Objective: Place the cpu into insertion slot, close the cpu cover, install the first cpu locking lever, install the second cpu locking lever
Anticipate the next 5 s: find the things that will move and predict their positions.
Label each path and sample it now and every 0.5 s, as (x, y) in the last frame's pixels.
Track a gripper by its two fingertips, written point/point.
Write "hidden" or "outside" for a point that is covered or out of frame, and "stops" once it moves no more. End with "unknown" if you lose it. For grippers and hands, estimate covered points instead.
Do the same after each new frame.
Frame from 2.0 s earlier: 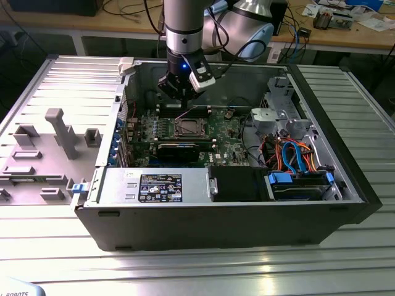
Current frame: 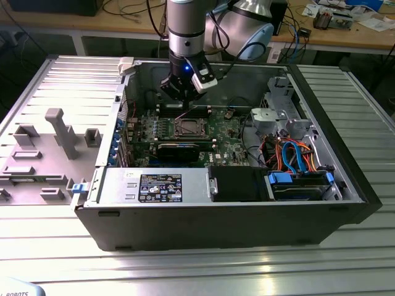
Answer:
gripper: (186, 110)/(186, 110) (187, 110)/(186, 110) (189, 111)/(188, 111) (190, 111)/(190, 111) (192, 112)/(191, 112) (193, 113)/(192, 113) (193, 114)/(193, 114) (194, 115)/(194, 115) stops

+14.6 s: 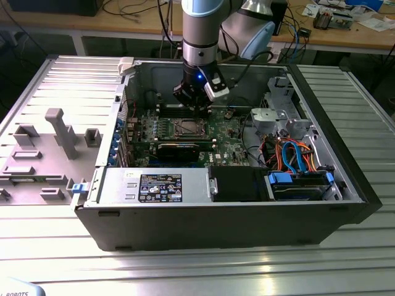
gripper: (196, 116)/(196, 116) (196, 117)/(196, 117) (196, 117)/(196, 117) (196, 117)/(196, 117) (196, 118)/(196, 118) (197, 120)/(196, 120) (197, 122)/(196, 122) (197, 124)/(197, 124) (197, 126)/(197, 126) (197, 124)/(197, 124) (197, 123)/(197, 123)

